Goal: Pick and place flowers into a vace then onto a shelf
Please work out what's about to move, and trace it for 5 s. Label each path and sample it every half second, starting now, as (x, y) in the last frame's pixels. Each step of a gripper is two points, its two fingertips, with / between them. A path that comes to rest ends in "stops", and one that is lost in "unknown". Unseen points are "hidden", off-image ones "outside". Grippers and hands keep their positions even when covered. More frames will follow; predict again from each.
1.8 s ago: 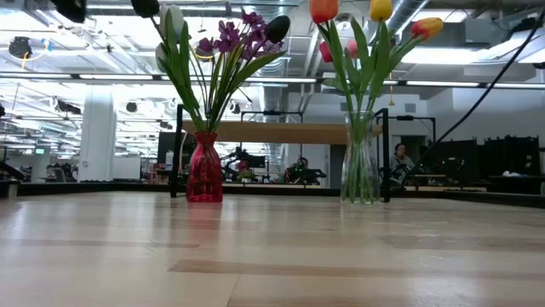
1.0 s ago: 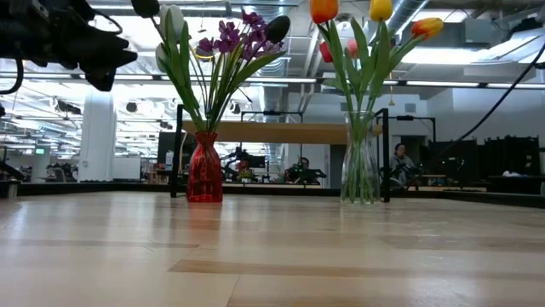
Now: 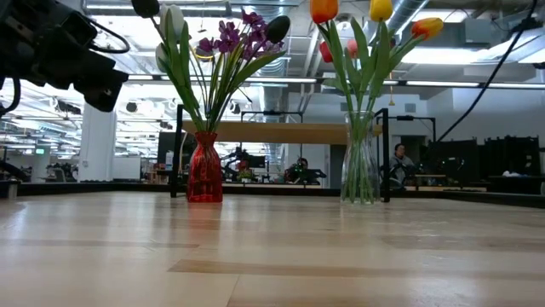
robot's left gripper: (125, 74)/(113, 63) (122, 82)/(109, 72) (125, 61)/(111, 50) stops
robot's right gripper: outside (407, 69)/(424, 82) (353, 66)/(372, 77) (352, 116)/(374, 126) (421, 45)/(430, 48) outside/(394, 6) (314, 26)/(320, 37) (325, 29)/(328, 41) (403, 83)/(401, 93) (391, 126)/(396, 134) (382, 124)/(388, 134)

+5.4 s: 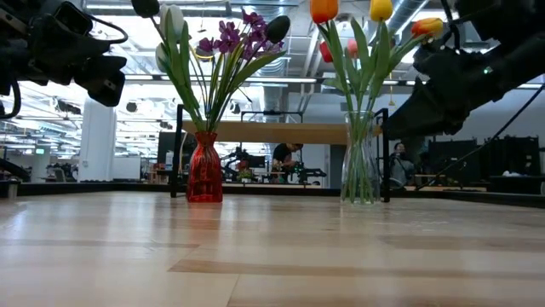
clear glass vase with tulips: (362, 107) (362, 107) (361, 107) (361, 107) (353, 92) (345, 77) (347, 51) (356, 19) (346, 36) (339, 52) (335, 65)
robot's right gripper: (380, 129)/(386, 137) (365, 129)/(374, 135) (354, 134)/(364, 140) (349, 135)/(362, 139) (350, 132)/(360, 134) (335, 106)/(346, 112) (329, 68)/(341, 76) (345, 32)/(356, 39) (333, 40)/(342, 46) (325, 67)/(335, 72) (325, 80)/(335, 83)

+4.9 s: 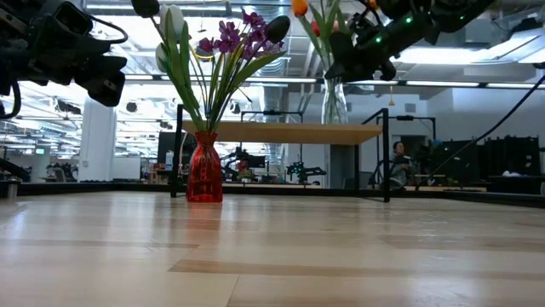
robot's left gripper: (122, 61)/(107, 50) (122, 61)/(107, 50) (122, 61)/(107, 50) (122, 61)/(107, 50) (122, 61)/(107, 50) (122, 61)/(107, 50) (122, 61)/(107, 50) (120, 58)/(107, 42) (134, 68)/(127, 51) outside outside
robot's right gripper: (325, 79)/(335, 83) (323, 84)/(337, 87) (328, 76)/(340, 79) (344, 84)/(354, 84) (375, 46)/(380, 60) (404, 9)/(403, 41) (378, 25)/(382, 56) (353, 12)/(360, 46) stops

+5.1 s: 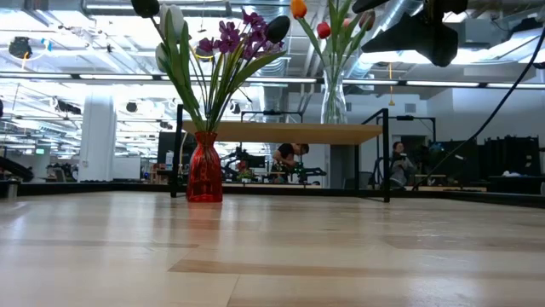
robot's left gripper: outside outside outside outside outside outside outside outside outside (121, 18)/(116, 3) (145, 55)/(141, 41)
robot's right gripper: (352, 10)/(361, 48) (354, 13)/(359, 46) (356, 16)/(358, 44) (357, 18)/(359, 46) (352, 22)/(359, 52) (360, 16)/(364, 49) (363, 21)/(367, 53) (369, 32)/(371, 60) (377, 47)/(378, 70) (382, 56)/(383, 77) (382, 57)/(383, 77)

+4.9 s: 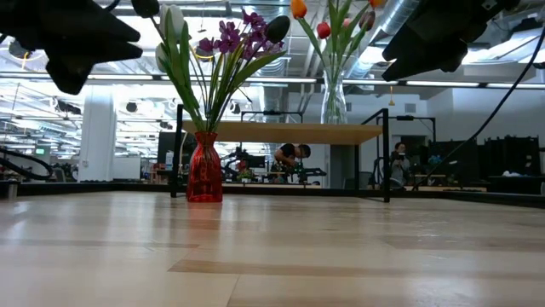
robot's left gripper: (142, 49)/(140, 36) (153, 92)/(151, 77) (138, 126)/(146, 114) (147, 133)/(155, 128) (166, 153)/(172, 150) (176, 160)/(185, 158) (188, 162)/(198, 160) (193, 155)/(204, 154) (202, 142)/(211, 140) (213, 144)/(222, 142) (224, 144)/(232, 143)
robot's right gripper: (382, 57)/(383, 77) (385, 60)/(385, 79) (387, 63)/(386, 81) (390, 68)/(389, 85) (390, 68)/(389, 85) (390, 68)/(390, 85) (394, 71)/(392, 88) stops

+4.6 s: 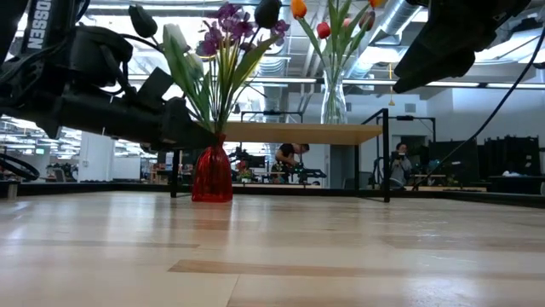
red vase with purple and white flowers: (215, 104) (218, 103) (220, 102) (219, 87) (214, 45) (213, 16) (222, 32) (231, 59) (233, 64) stops
robot's left gripper: (214, 144)/(222, 142) (225, 145)/(233, 144) (226, 145)/(231, 145) (228, 137)/(234, 135) (224, 84)/(229, 78) (213, 45)/(220, 40) (223, 56)/(230, 52) (234, 83)/(240, 80) (231, 93)/(237, 91) stops
robot's right gripper: (395, 73)/(394, 89) (395, 73)/(394, 89) (395, 73)/(394, 90) (395, 73)/(394, 89) (395, 73)/(394, 90) (395, 73)/(394, 89) (375, 70)/(378, 86) (355, 82)/(365, 95) stops

